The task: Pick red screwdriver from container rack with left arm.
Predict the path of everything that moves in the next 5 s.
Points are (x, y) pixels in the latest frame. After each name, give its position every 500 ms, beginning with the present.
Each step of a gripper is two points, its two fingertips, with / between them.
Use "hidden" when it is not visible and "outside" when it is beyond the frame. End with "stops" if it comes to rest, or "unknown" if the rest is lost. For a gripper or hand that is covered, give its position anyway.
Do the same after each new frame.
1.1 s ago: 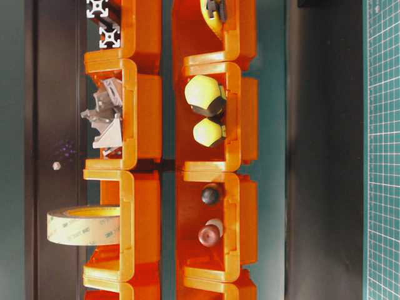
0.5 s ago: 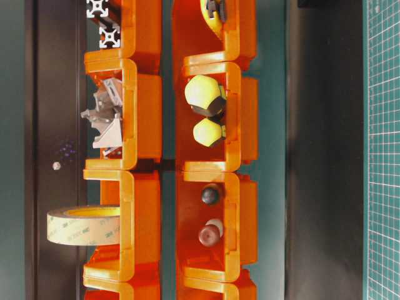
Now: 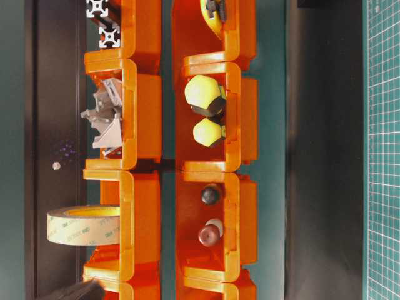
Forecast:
red and white screwdriver: (211, 232) (211, 232) (211, 232) (211, 232) (211, 232) (199, 229) (185, 230) (167, 242) (148, 254) (275, 190) (316, 158)
black gripper: (97, 281)/(103, 289) (143, 255)/(149, 262) (189, 228)/(194, 234) (169, 221)/(228, 231) (190, 226)/(243, 235) (186, 225)/(217, 232) (182, 224)/(196, 230) outside outside (264, 183)/(296, 202) (280, 162)/(311, 177)

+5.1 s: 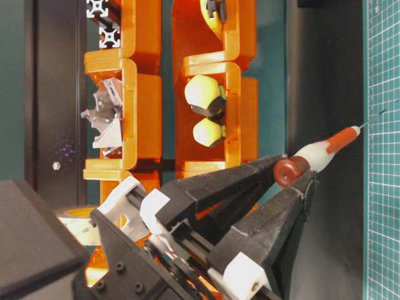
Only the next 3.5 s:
red and white screwdriver: (319, 154) (331, 148) (395, 108) stops
black gripper: (283, 157)/(314, 172) (295, 151)/(328, 167) (308, 156)/(395, 190) (221, 204)/(257, 226) outside outside outside outside

